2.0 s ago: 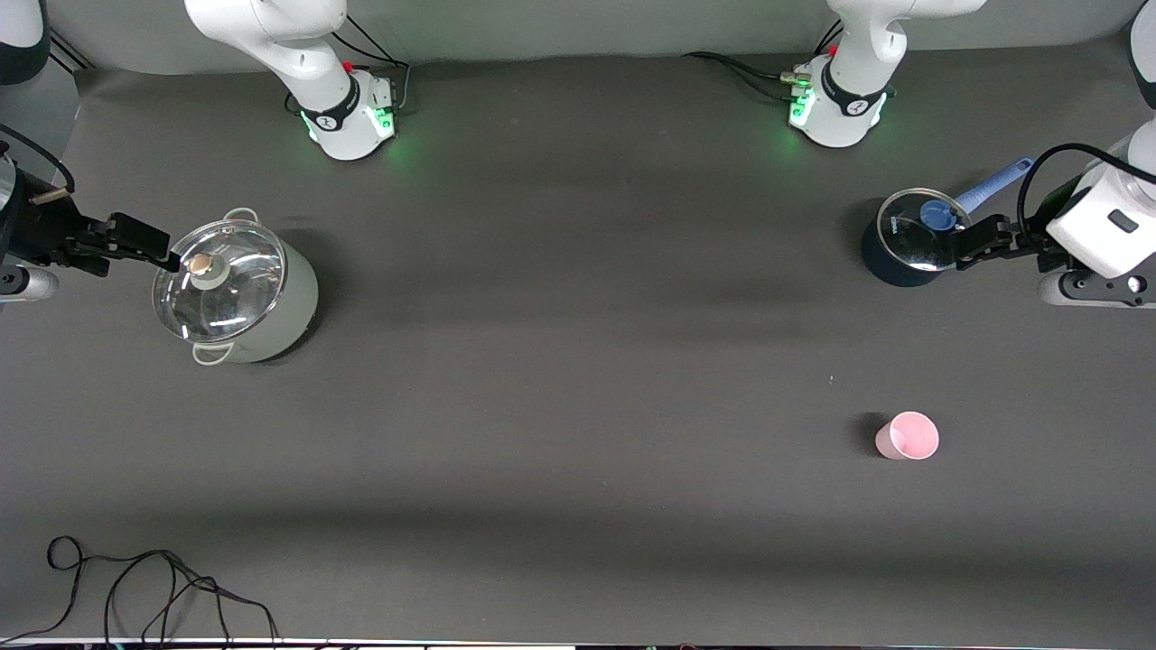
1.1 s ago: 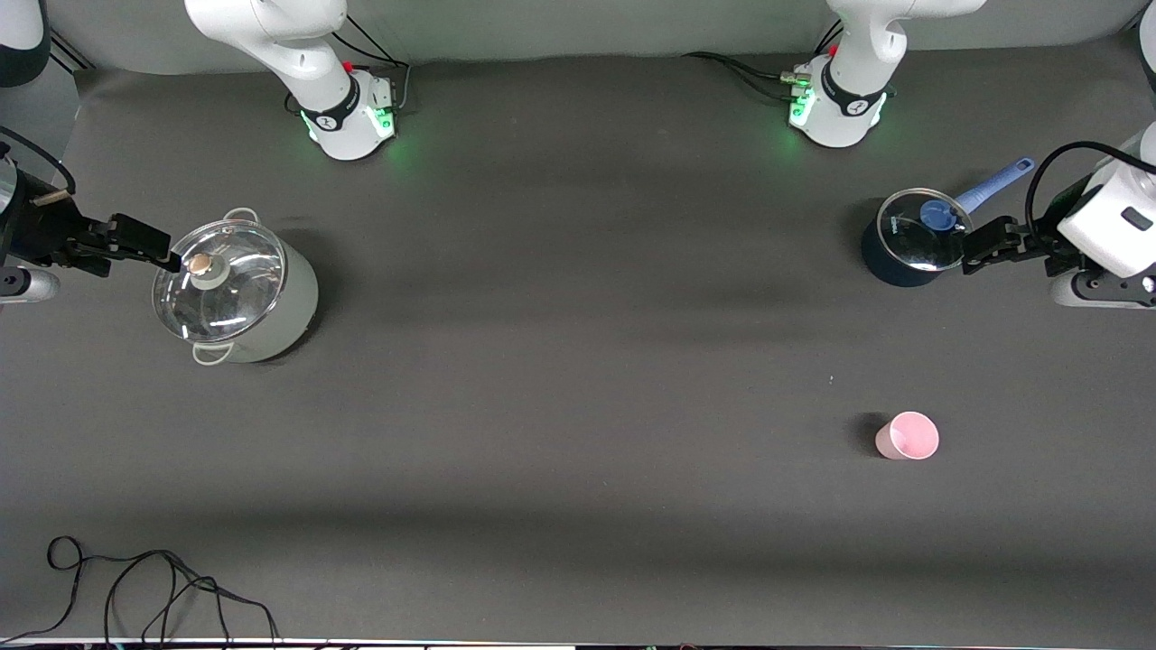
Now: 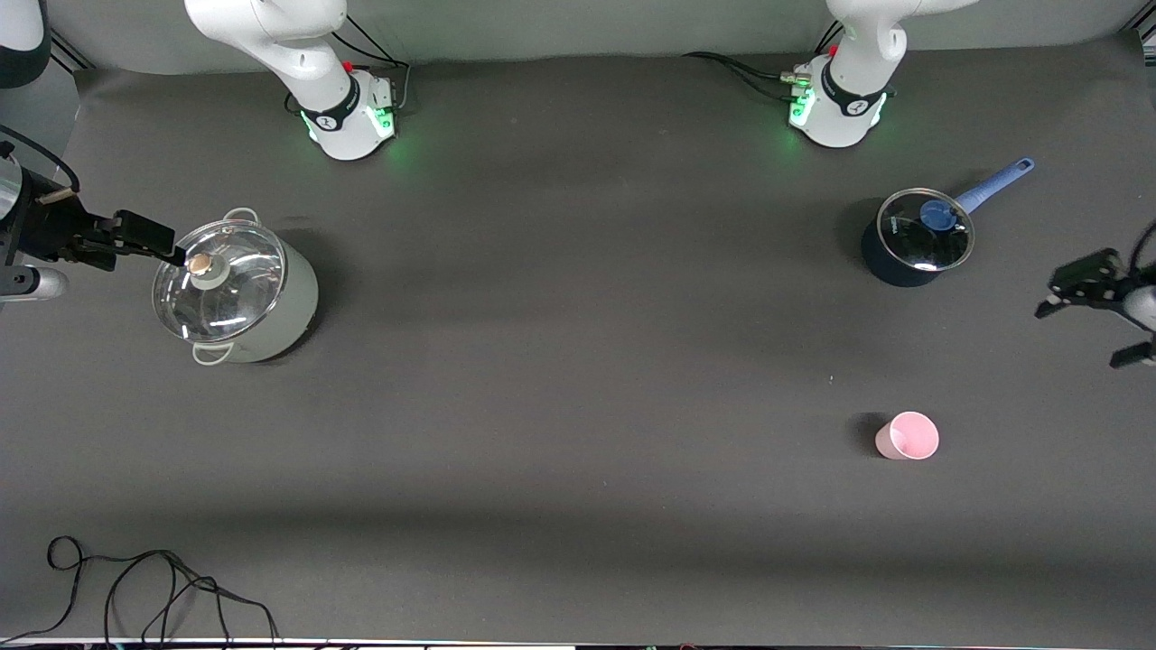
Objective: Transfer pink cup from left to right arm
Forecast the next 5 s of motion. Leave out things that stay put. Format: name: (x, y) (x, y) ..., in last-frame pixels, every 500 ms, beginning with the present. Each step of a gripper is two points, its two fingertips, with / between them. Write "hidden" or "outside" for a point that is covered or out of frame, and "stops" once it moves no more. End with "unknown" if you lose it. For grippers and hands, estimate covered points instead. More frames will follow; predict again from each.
pink cup: (907, 435) (907, 435) (907, 435) (907, 435) (907, 436) (908, 436) (905, 438) (880, 448) (782, 422) (676, 366) (616, 312)
robot's left gripper: (1040, 315)/(1108, 361) (1049, 364)/(1088, 420) (989, 392)/(1017, 444) (943, 399)/(970, 445) (914, 405)/(941, 450) (884, 421)/(912, 466) (873, 433)/(893, 466) (865, 440)/(884, 469) (755, 444)/(780, 474) (607, 334)/(629, 369) (535, 266)/(555, 302)
robot's right gripper: (117, 264)/(181, 260) (119, 263)/(183, 259) (119, 263)/(184, 258) (120, 263)/(184, 258) (121, 262)/(185, 258) (121, 262)/(185, 258) (121, 262)/(185, 258) (121, 262)/(185, 257) (121, 262)/(185, 257) (108, 258)/(170, 261) (162, 232)/(200, 264)

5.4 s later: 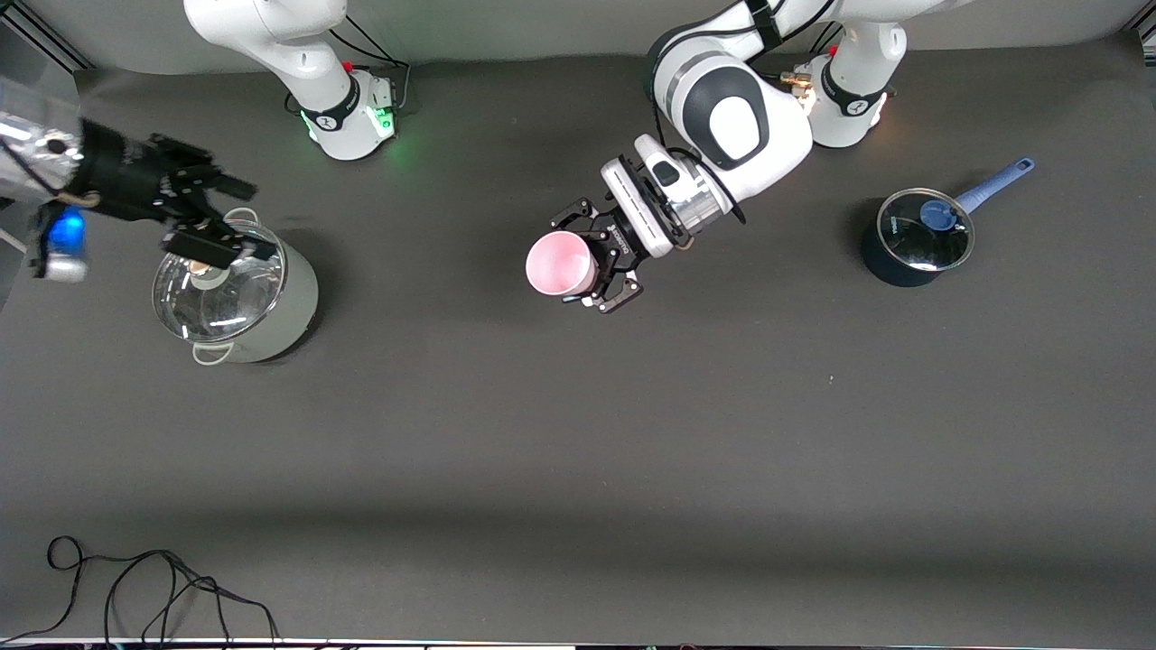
pink cup: (562, 264) (562, 264) (564, 267) (566, 271) (566, 275) (567, 278) (562, 275) (511, 266) (391, 293) (269, 322) (279, 358)
robot's left gripper: (538, 271)/(559, 306) (538, 271)/(559, 307) (538, 272)/(559, 307) (545, 279)/(567, 314) (545, 279)/(566, 314) (545, 281)/(566, 314) (543, 278)/(564, 313) (548, 270)/(582, 324) (599, 316)/(640, 361) (652, 348)/(699, 383) (643, 352)/(679, 361)
robot's right gripper: (252, 198)/(271, 252) (396, 204)/(414, 266) (514, 227)/(545, 279) (546, 245)/(577, 296) (541, 244)/(570, 292) (547, 254)/(557, 269) (545, 257)/(547, 259) (490, 247)/(492, 250) (328, 263)/(331, 265) (223, 311)/(226, 312) (262, 363)/(265, 363)

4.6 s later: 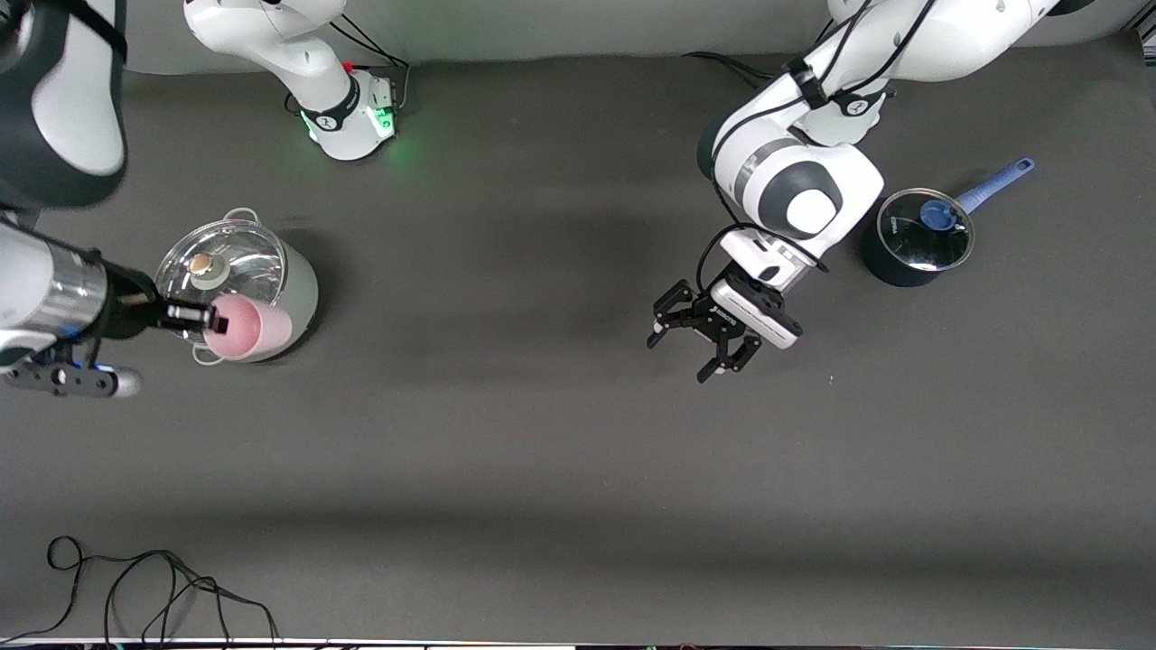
pink cup: (247, 327) (285, 361) (316, 378) (329, 381) stops
robot's left gripper: (651, 349)/(698, 380) (649, 355)/(684, 359) (666, 357)/(692, 343) (663, 374)/(678, 355) (686, 406)/(678, 374) (676, 414)/(673, 386) (667, 401)/(672, 377) (754, 341)/(790, 333) (901, 325)/(960, 321) (946, 305)/(1014, 308) (962, 282)/(1034, 286)
robot's right gripper: (221, 324)/(224, 324) (270, 368)/(272, 368) (297, 379)/(300, 380) (308, 384)/(319, 386) (253, 353)/(295, 354) (146, 255)/(203, 253) (121, 241)/(185, 239) (119, 245)/(184, 243) (115, 242)/(180, 241) (124, 237)/(192, 234) (111, 239)/(181, 236)

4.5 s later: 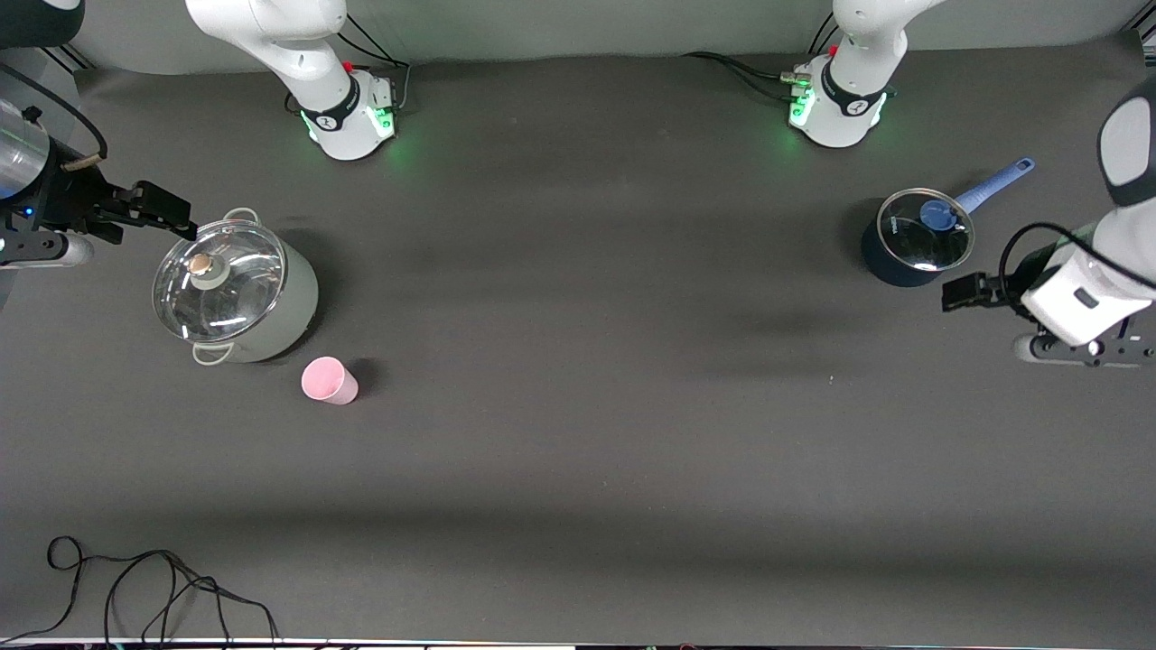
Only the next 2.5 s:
robot's left gripper: (947, 303)/(1014, 306) (962, 282)/(1034, 286) (944, 283)/(1016, 288) (954, 278)/(1027, 282) stops

